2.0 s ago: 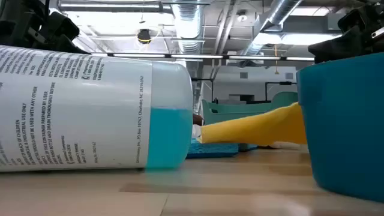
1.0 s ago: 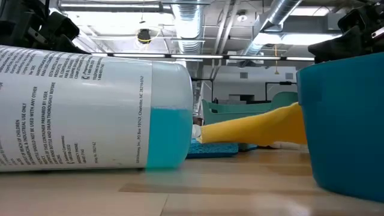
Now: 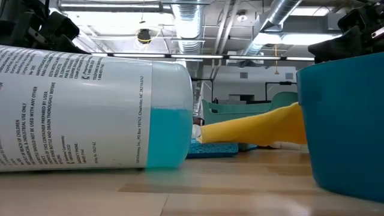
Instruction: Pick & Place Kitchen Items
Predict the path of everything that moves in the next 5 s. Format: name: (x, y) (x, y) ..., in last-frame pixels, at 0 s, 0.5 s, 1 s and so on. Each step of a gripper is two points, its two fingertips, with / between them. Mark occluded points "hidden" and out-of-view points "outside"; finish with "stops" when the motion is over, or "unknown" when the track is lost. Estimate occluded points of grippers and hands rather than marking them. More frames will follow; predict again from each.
robot's left gripper: (105, 63)/(105, 63) (110, 24)/(110, 24) (100, 6)/(100, 5) outside outside outside outside (188, 48)/(195, 49) (170, 95)/(179, 102) (156, 113)/(164, 121) (151, 124)/(157, 130)
robot's right gripper: (308, 48)/(308, 48) (308, 49)/(308, 49) (309, 21)/(309, 21) outside outside outside outside stops

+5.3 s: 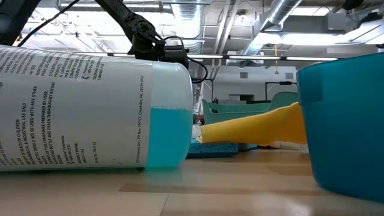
white paper towel: (165, 133) (164, 128) (162, 102) (160, 70) (173, 55) (186, 49) (197, 44) (202, 36) (198, 23) (197, 15) (198, 14)
robot's left gripper: (152, 126)/(156, 130) (155, 124)/(155, 124) (162, 69)/(162, 69) (155, 20)/(155, 20) outside outside outside outside outside outside outside

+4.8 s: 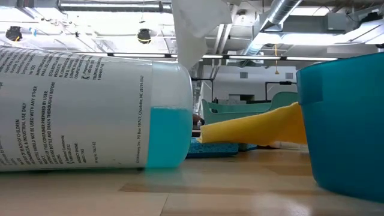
white paper towel: (198, 14) (197, 13) (196, 12) (199, 16) (212, 27) (232, 38) (244, 50) (254, 71) (256, 93) (252, 107) (251, 110)
robot's left gripper: outside outside outside outside outside (136, 1)/outside outside outside outside stops
robot's right gripper: outside outside outside outside outside (216, 14)/(216, 14) (226, 39)/(226, 39) (238, 59)/(238, 59) (242, 88)/(242, 88) (241, 110)/(241, 110) (241, 111)/(241, 111)

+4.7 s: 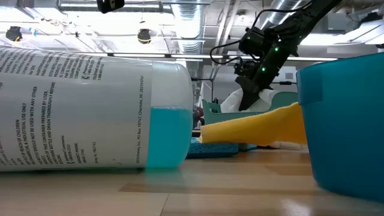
white paper towel: (251, 110) (251, 110) (250, 109) (248, 108) (246, 109) (242, 113) (240, 116) (238, 121) stops
robot's right gripper: (240, 111)/(240, 111) (241, 112)/(241, 112) (240, 112)/(242, 112) (238, 108)/(244, 109) (240, 90)/(249, 93) (243, 91)/(245, 92) (241, 110)/(241, 110) (243, 124)/(243, 124) (245, 107)/(245, 107) (248, 66)/(248, 66) (261, 15)/(261, 15)

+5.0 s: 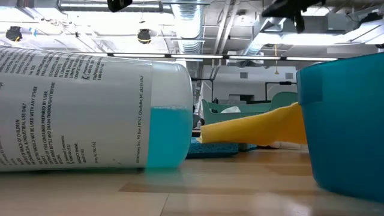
robot's left gripper: outside outside outside (114, 0)/outside (115, 42)/(105, 28) (109, 82)/(96, 73) (101, 120)/(87, 115) (68, 140)/(51, 135) (84, 127)/(67, 120) (92, 139)/(77, 134) (88, 147)/(73, 143)
robot's right gripper: (261, 15)/(261, 15) outside outside outside stops

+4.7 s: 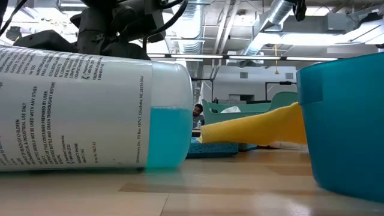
blue sponge: hidden hidden hidden hidden hidden (115, 66) (68, 54) (30, 54) hidden hidden hidden
robot's left gripper: (92, 142)/(78, 138) (83, 149)/(72, 146) (84, 145)/(83, 145) (107, 123)/(107, 123) (133, 80)/(133, 80) (118, 76)/(118, 75) (70, 64)/(70, 64) (39, 59)/(39, 59) (26, 82)/(26, 82) (22, 96)/(22, 96) (17, 104)/(17, 104)
robot's right gripper: outside outside outside outside (266, 2)/(266, 2) (266, 2)/(266, 2) (266, 2)/(266, 2) (266, 2)/(266, 2) (266, 2)/(266, 2) (262, 7)/(262, 7) (259, 8)/(259, 8)

